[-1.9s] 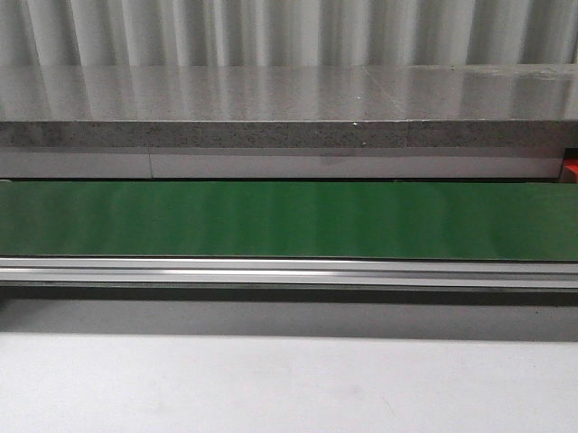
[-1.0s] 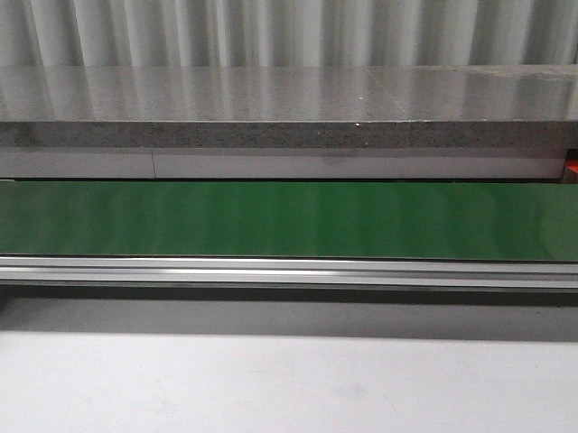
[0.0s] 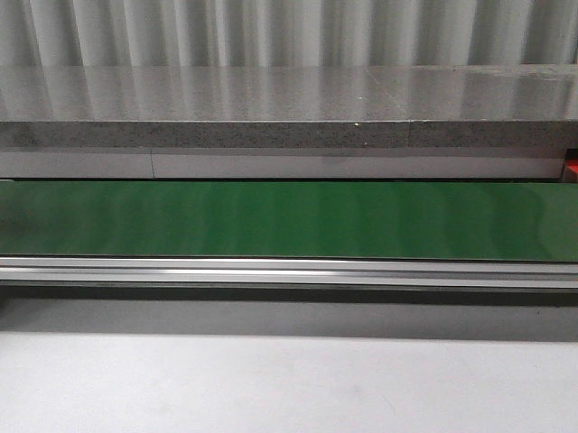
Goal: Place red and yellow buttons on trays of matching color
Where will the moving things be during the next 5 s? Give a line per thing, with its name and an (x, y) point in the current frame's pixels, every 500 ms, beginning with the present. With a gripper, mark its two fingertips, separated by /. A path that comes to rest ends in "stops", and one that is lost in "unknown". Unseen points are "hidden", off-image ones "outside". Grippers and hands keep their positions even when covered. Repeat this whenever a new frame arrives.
red mushroom push button: hidden hidden (0, 178) (29, 178) (65, 178) (100, 178) (132, 178) (166, 178) (200, 179) (235, 179) (268, 179)

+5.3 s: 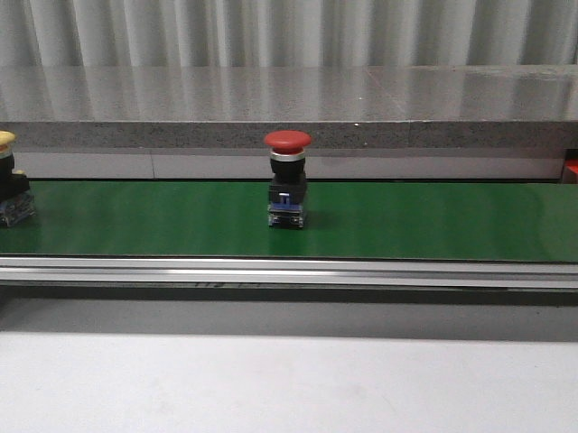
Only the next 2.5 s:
red mushroom push button: (287, 180) (321, 180) (357, 180) (395, 180) (429, 177) (443, 171)
yellow mushroom push button: (2, 179) (31, 180) (63, 180) (97, 180) (131, 180) (148, 180)
robot's right gripper: outside outside outside (466, 123)/(524, 120) (406, 163)/(444, 159) (523, 61)/(557, 64)

